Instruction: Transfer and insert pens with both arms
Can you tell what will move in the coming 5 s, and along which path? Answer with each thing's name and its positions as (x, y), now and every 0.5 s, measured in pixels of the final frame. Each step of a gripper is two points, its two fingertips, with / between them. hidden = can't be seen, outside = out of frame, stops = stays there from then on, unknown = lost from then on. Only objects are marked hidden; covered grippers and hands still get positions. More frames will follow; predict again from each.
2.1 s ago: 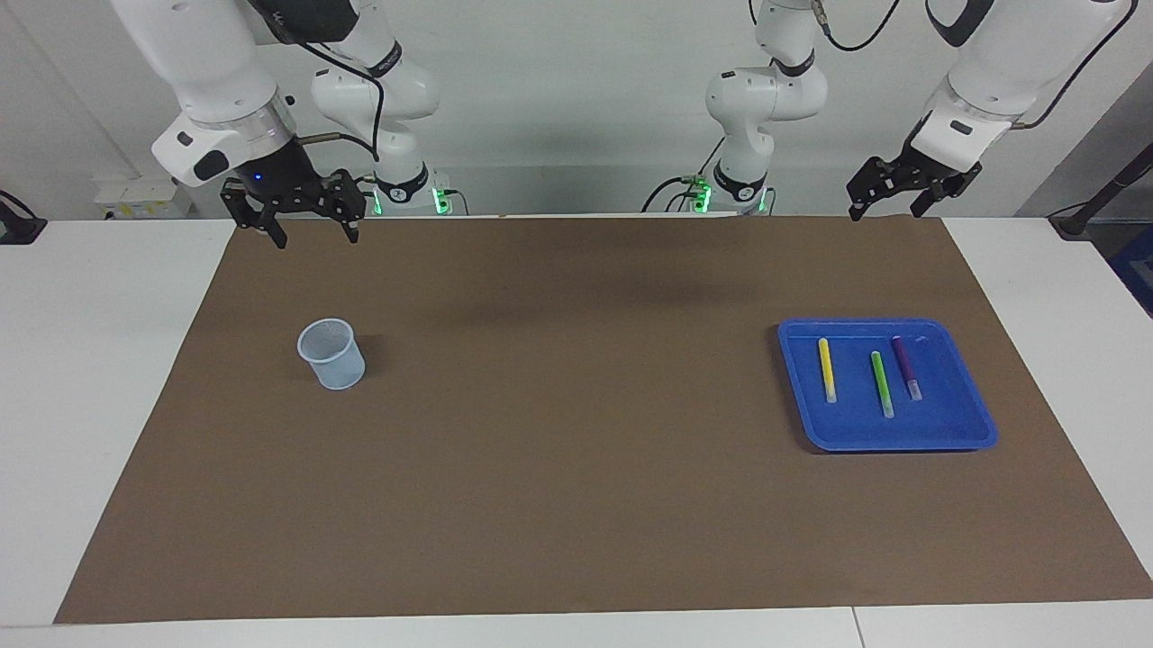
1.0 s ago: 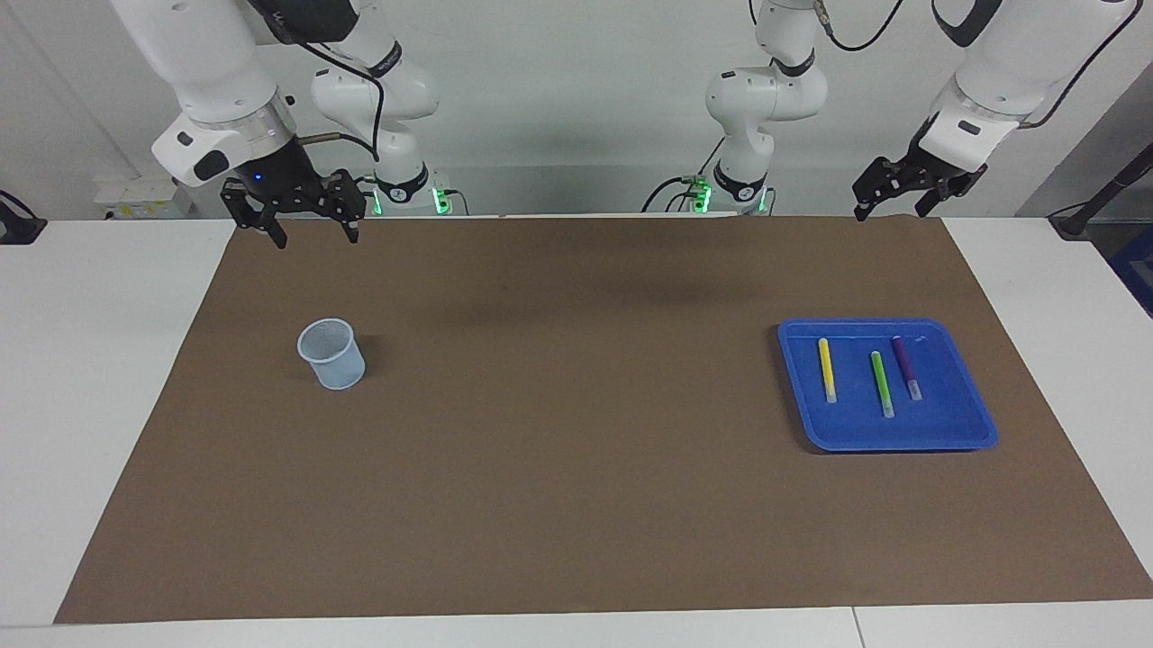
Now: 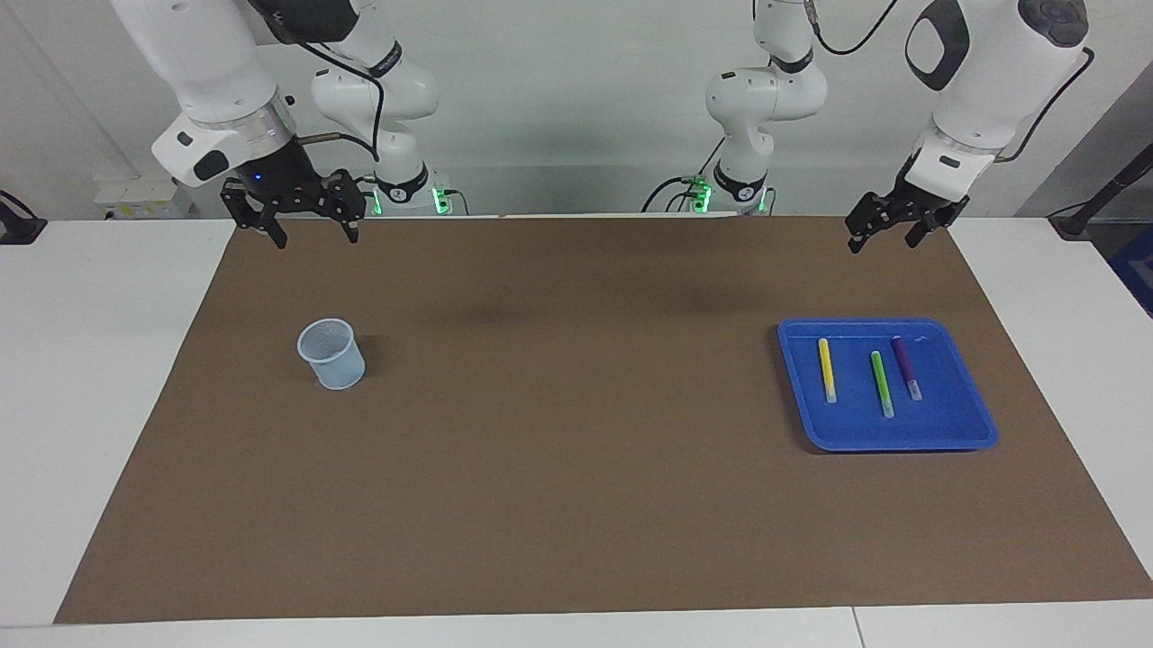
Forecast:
yellow pen: (827, 371) (827, 371) (827, 371) (827, 371) (827, 371) (827, 371) (825, 371) (825, 369) (824, 365) (799, 356) (753, 338)
robot's left gripper: (856, 249)/(909, 243) (842, 270)/(893, 264) (830, 304)/(878, 298) (827, 333)/(873, 327) (823, 357)/(868, 351) (813, 379)/(856, 372) (818, 381)/(838, 378) (822, 381)/(830, 380) (824, 375)/(832, 373) (800, 368)/(806, 364) (756, 351)/(760, 346)

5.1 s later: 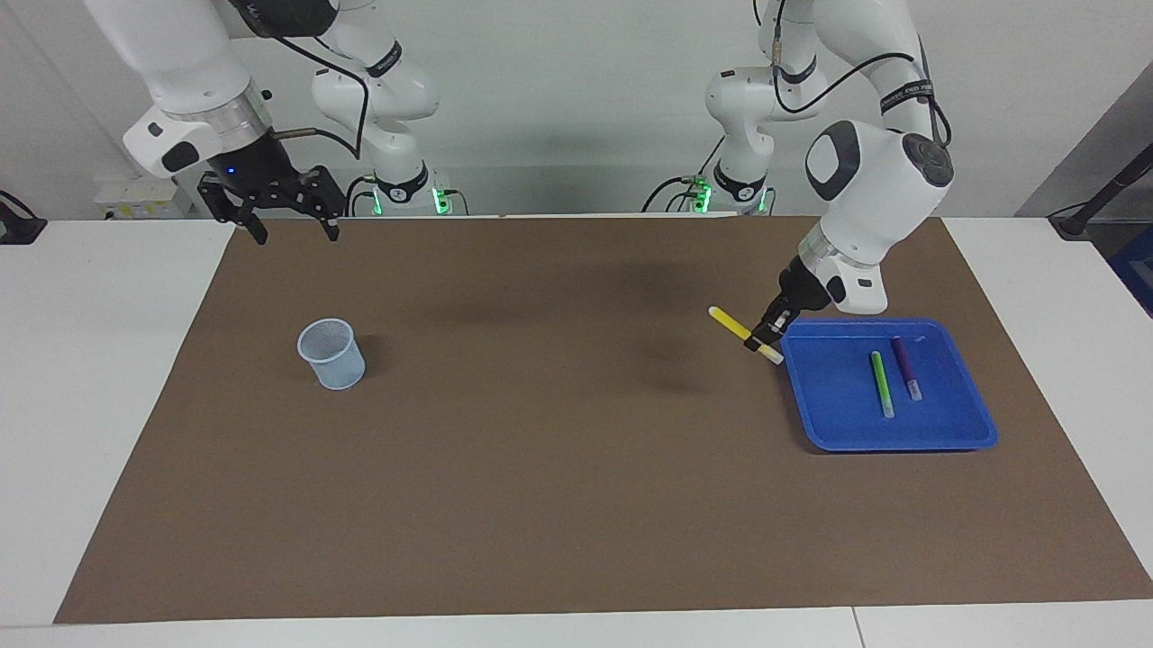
yellow pen: (746, 335) (705, 305) (666, 278) (638, 259) (625, 253) stops
robot's left gripper: (751, 348)/(754, 342) (707, 311)/(708, 304) (670, 291)/(668, 285) (638, 270)/(636, 264) (632, 266)/(629, 261) (631, 266)/(628, 260) (631, 266)/(628, 260) (630, 265)/(627, 260) (631, 264)/(627, 258) (630, 264)/(625, 256) (630, 261)/(621, 243)
robot's right gripper: (268, 240)/(335, 237) (302, 247)/(366, 239) (395, 259)/(450, 253) (471, 264)/(519, 259) (542, 262)/(585, 259) (581, 253)/(626, 252) (588, 250)/(626, 249) (601, 252)/(618, 251) stops

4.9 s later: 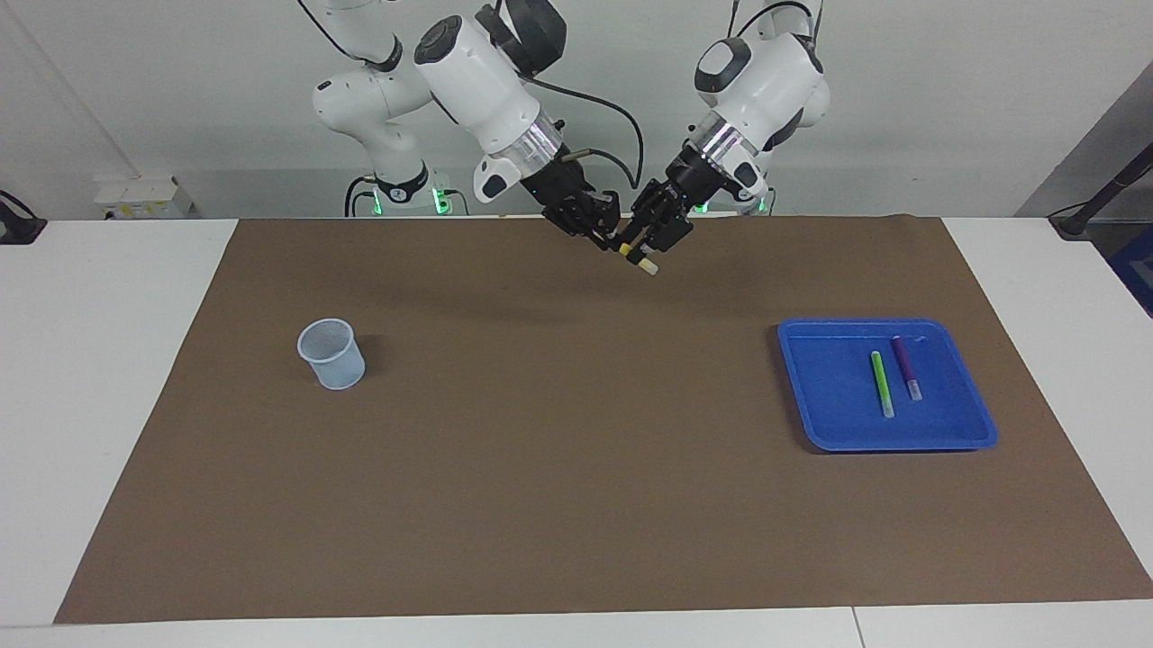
yellow pen: (623, 250) (594, 261) (515, 277) (417, 279) (308, 283) (314, 324) (321, 344) (330, 349) stops
robot's left gripper: (630, 261)/(621, 243) (643, 257)/(642, 241) (698, 252)/(712, 242) (782, 254)/(807, 252) (845, 262)/(875, 263) (856, 302)/(887, 304) (866, 339)/(896, 341) (869, 371)/(899, 372) (869, 382)/(899, 384) (874, 388)/(891, 388) (877, 389)/(886, 389)
robot's right gripper: (608, 248)/(618, 248) (577, 262)/(587, 260) (508, 281)/(520, 279) (385, 278)/(399, 274) (300, 287)/(313, 282) (299, 316)/(312, 312) (309, 340)/(321, 337) (316, 343)/(328, 339) (315, 343)/(330, 339) (310, 342)/(333, 336) (317, 327)/(341, 320)

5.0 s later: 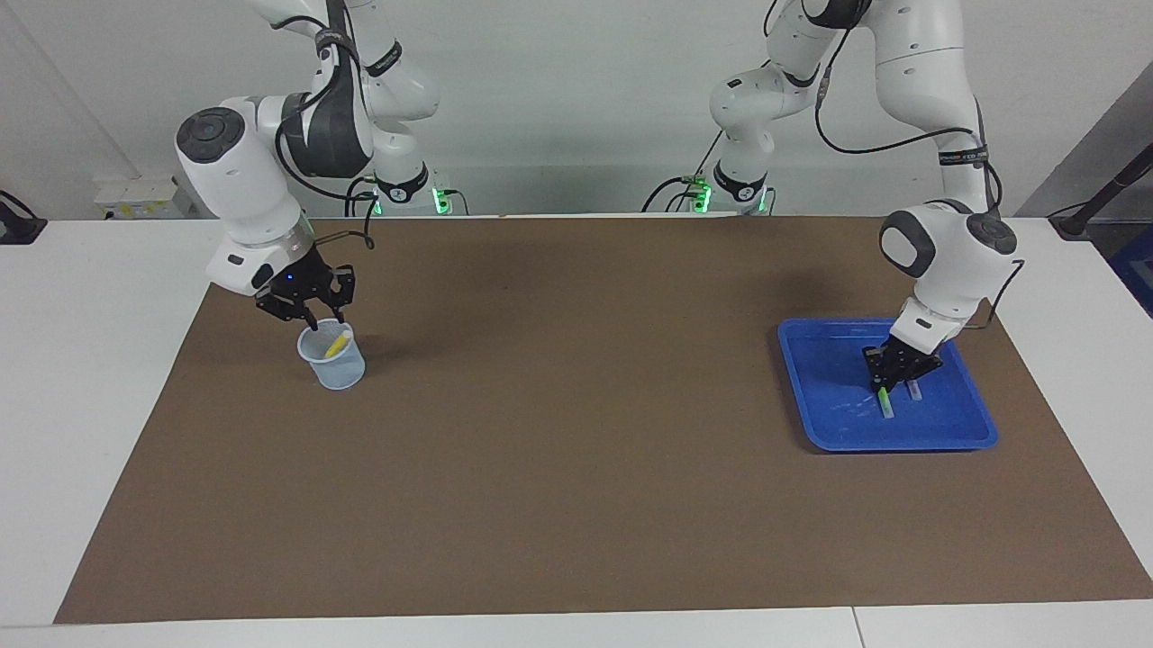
green pen: (879, 383) (881, 380) (854, 361) (811, 347) (765, 325) (719, 297) (661, 270) (645, 256) stops
robot's left gripper: (877, 389)/(886, 389) (876, 383)/(885, 382) (858, 366)/(866, 364) (810, 354)/(814, 350) (769, 342)/(769, 335) (721, 304)/(720, 297) (663, 278)/(661, 271) (645, 265)/(643, 259) stops
robot's right gripper: (317, 327)/(341, 320) (354, 323)/(383, 314) (392, 319)/(439, 304) (468, 306)/(511, 304) (482, 300)/(525, 300) (506, 295)/(544, 299) (567, 295)/(601, 297) (602, 279)/(640, 279) (603, 261)/(642, 262) (612, 251)/(644, 250) (621, 247)/(649, 246)

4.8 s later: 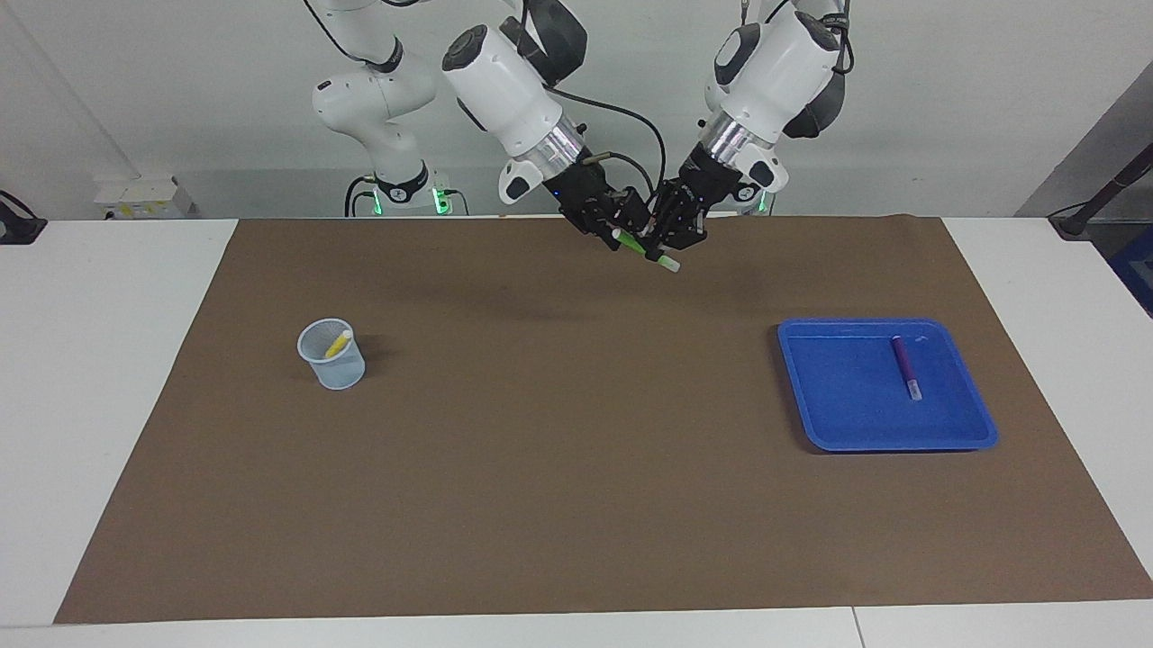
green pen: (647, 250) (646, 250) (645, 248) (634, 252) (553, 275) (477, 285) (380, 282) (338, 315) (332, 337) (337, 342) (339, 346)
robot's left gripper: (649, 259)/(646, 252) (649, 257)/(646, 251) (649, 257)/(645, 251) (652, 262)/(644, 245) (658, 262)/(656, 240) (726, 256)/(737, 243) (799, 259)/(822, 254) (869, 277)/(898, 275) (889, 327)/(919, 325) (894, 355)/(924, 354) (898, 373)/(929, 372)
robot's right gripper: (619, 248)/(649, 247) (627, 249)/(646, 248) (633, 249)/(641, 249) (630, 250)/(638, 250) (559, 280)/(568, 280) (473, 295)/(484, 293) (375, 283)/(387, 279) (326, 320)/(338, 316) (322, 334)/(334, 330) (330, 337)/(340, 333) (297, 339)/(337, 327)

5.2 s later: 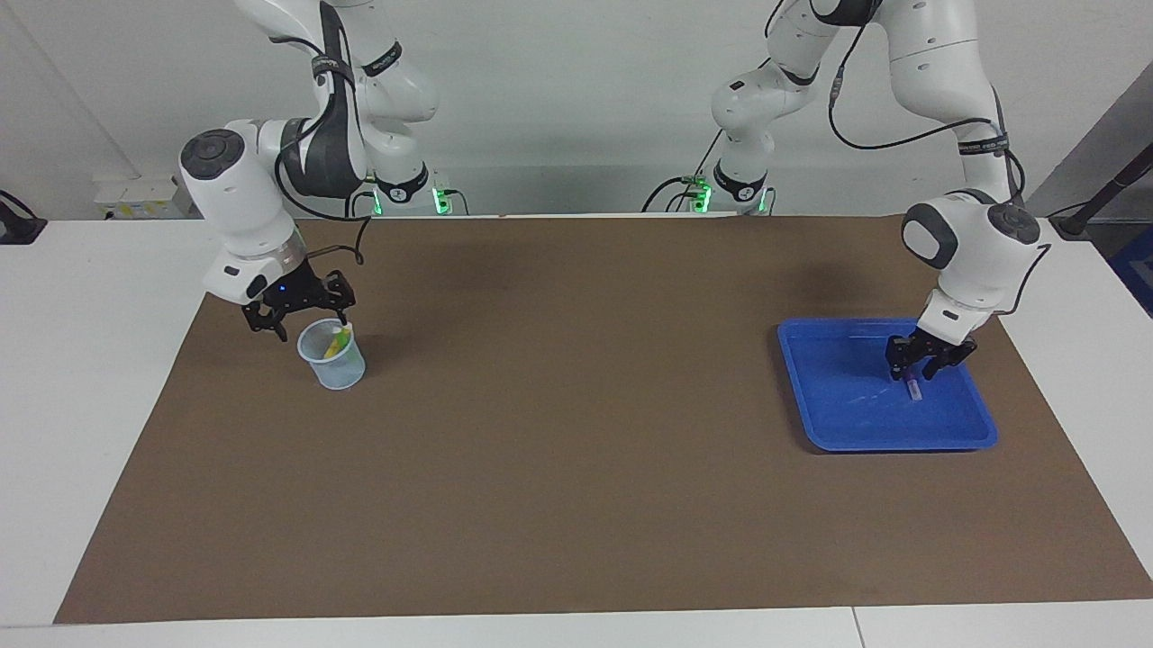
purple pen: (906, 367) (906, 367) (903, 369) (894, 362) (865, 351) (811, 326) (740, 299) (687, 275) (629, 259) stops
robot's left gripper: (897, 377)/(927, 376) (899, 380)/(922, 380) (905, 382)/(914, 381) (898, 378)/(906, 377) (870, 367)/(877, 365) (821, 344)/(825, 340) (752, 316)/(753, 310) (696, 292)/(695, 286) (641, 275)/(638, 269) (632, 269)/(630, 263) (633, 266)/(631, 260)
robot's right gripper: (287, 338)/(342, 323) (290, 340)/(346, 324) (327, 335)/(382, 321) (383, 323)/(434, 318) (417, 316)/(463, 316) (441, 313)/(482, 317) (458, 317)/(496, 321) (472, 316)/(508, 319) (543, 288)/(579, 288) (589, 262)/(626, 261) (599, 253)/(638, 251)

